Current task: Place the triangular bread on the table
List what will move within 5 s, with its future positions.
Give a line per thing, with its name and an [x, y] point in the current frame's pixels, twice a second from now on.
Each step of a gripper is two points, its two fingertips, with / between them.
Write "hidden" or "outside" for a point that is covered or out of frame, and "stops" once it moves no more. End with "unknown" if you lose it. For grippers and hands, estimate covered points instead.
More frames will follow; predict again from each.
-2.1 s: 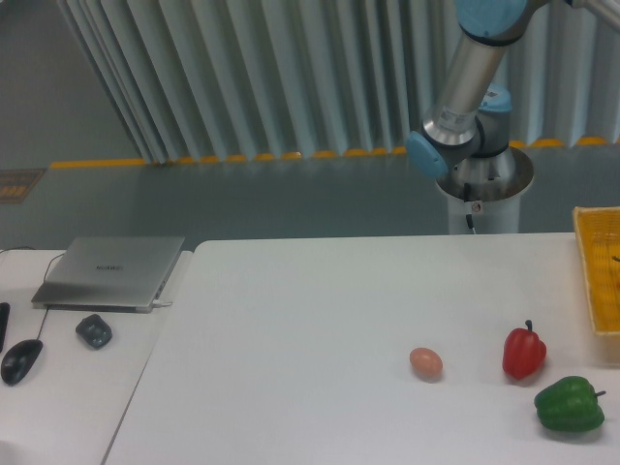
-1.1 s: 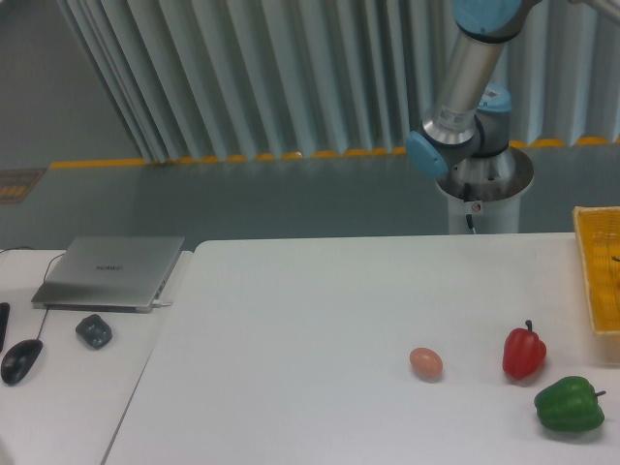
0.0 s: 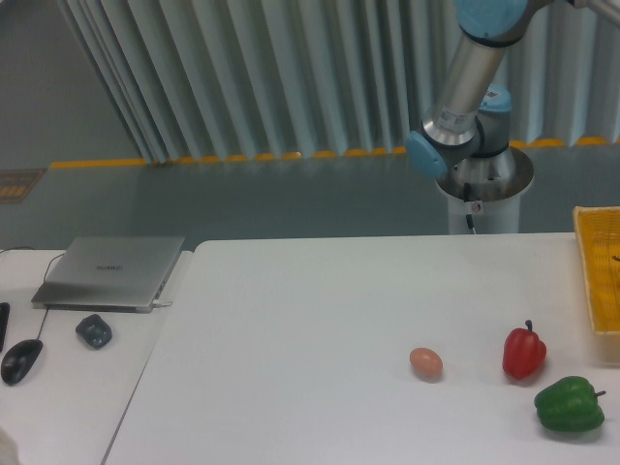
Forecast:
triangular bread: hidden hidden hidden hidden hidden hidden hidden [543, 291] [503, 297] [504, 319] [501, 324]
gripper: outside outside outside outside outside outside outside [601, 290]/[594, 285] [510, 295]/[505, 289] [497, 307]/[483, 293] [527, 322]/[487, 284]

